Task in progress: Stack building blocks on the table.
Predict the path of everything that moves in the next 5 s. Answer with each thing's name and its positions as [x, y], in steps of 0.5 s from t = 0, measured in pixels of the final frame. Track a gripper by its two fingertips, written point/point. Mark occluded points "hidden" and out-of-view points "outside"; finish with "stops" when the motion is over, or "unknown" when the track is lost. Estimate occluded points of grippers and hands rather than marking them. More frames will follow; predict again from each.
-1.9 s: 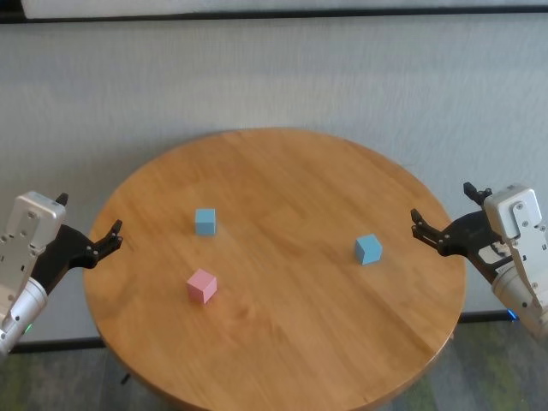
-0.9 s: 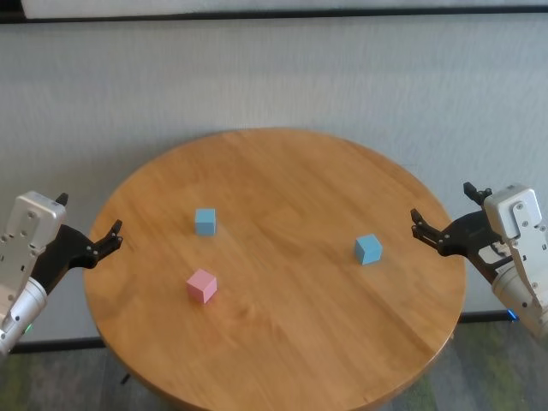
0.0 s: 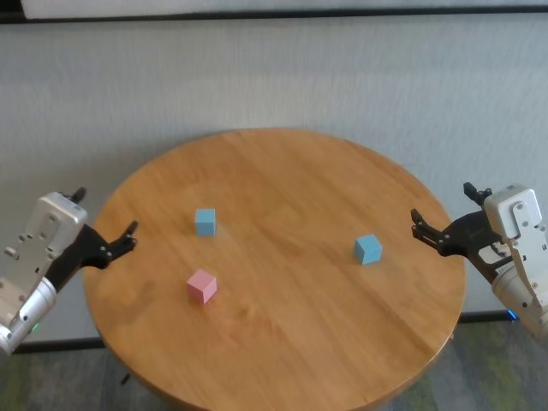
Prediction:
robot's left gripper: [79, 189]/[128, 219] [112, 200]/[159, 233] [145, 231]/[190, 262] [164, 254]/[208, 281] [175, 265]/[217, 291] [179, 268]/[221, 294] [180, 269]/[221, 295] [179, 270]/[219, 295] [178, 272]/[218, 296] [180, 272]/[218, 296] [185, 273]/[215, 291]

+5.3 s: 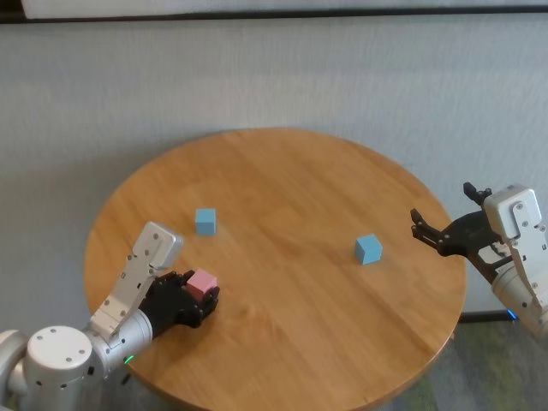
pink cube: [202, 285] [203, 276] [227, 256] [253, 246] [266, 250] [276, 259] [280, 263] [279, 264] stops
robot's left gripper: [188, 274]/[211, 288] [195, 267]/[211, 277] [220, 246]/[235, 258] [246, 237]/[260, 249] [262, 237]/[276, 250] [272, 249]/[285, 262] [274, 255]/[287, 268] [272, 254]/[287, 268] [259, 237]/[283, 257] [205, 202]/[241, 229] [155, 196]/[197, 224]

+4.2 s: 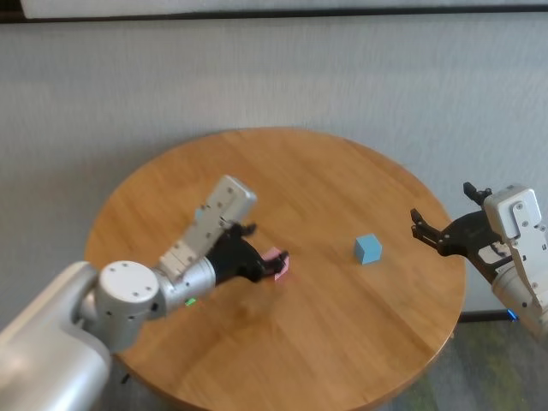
robot's left gripper: [243, 222]/[272, 246] [179, 196]/[218, 224] [152, 197]/[193, 226] [156, 197]/[197, 225] stops
robot's right gripper: [412, 214]/[459, 190] [412, 214]/[459, 190] [399, 219]/[445, 197] [372, 231]/[417, 213] [356, 243]/[400, 226] [347, 245]/[390, 230] [345, 245]/[389, 230] [344, 245]/[388, 231] [342, 247]/[386, 233] [340, 248]/[383, 234] [345, 250]/[382, 237]

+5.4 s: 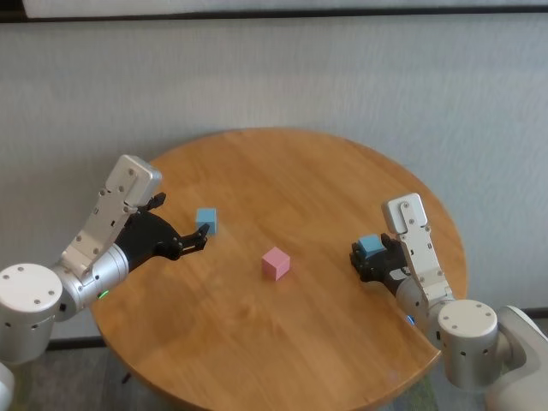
blue cube: [371, 248] [370, 247] [324, 248] [305, 248] [289, 248] [283, 249] [279, 250] [277, 249] [275, 248] stops
robot's right gripper: [353, 248]/[378, 240] [350, 247]/[366, 241] [309, 248]/[324, 240] [279, 251]/[293, 242] [273, 252]/[286, 243] [266, 254]/[279, 244] [262, 255]/[276, 246] [261, 254]/[275, 244] [259, 254]/[272, 244] [256, 252]/[271, 240] [254, 247]/[281, 229]

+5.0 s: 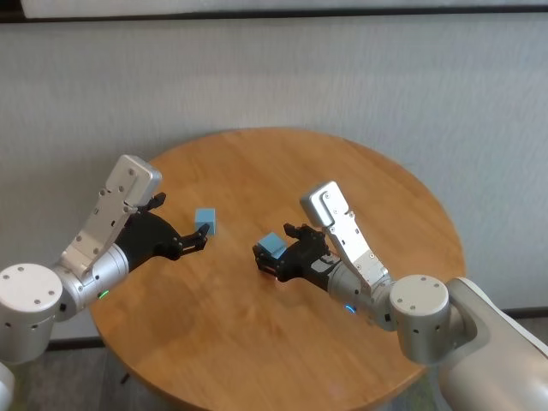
robot's left gripper: [159, 196]/[200, 224] [159, 196]/[200, 224] [159, 196]/[200, 224] [155, 198]/[196, 225] [144, 196]/[187, 219] [141, 193]/[185, 212] [160, 192]/[202, 212] [175, 195]/[216, 215] [178, 197]/[219, 216] [183, 201]/[223, 220] [185, 205]/[225, 224]
robot's right gripper: [254, 247]/[281, 229] [281, 212]/[319, 192] [329, 199]/[370, 182] [340, 211]/[380, 194] stops

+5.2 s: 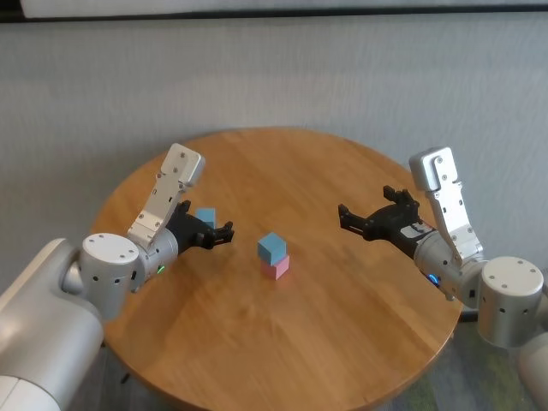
blue cube: [205, 222] [205, 222] [205, 222] [205, 222] [205, 222] [205, 221] [205, 219] [199, 212] [185, 200] [202, 198] [229, 201]
robot's left gripper: [184, 205]/[224, 224] [184, 208]/[224, 227] [184, 211]/[223, 229] [182, 211]/[221, 229] [181, 211]/[220, 228] [183, 211]/[217, 226] [189, 212]/[211, 222] [189, 211]/[205, 219] [176, 200]/[192, 207] [185, 192]/[202, 201] [221, 200]/[237, 211]

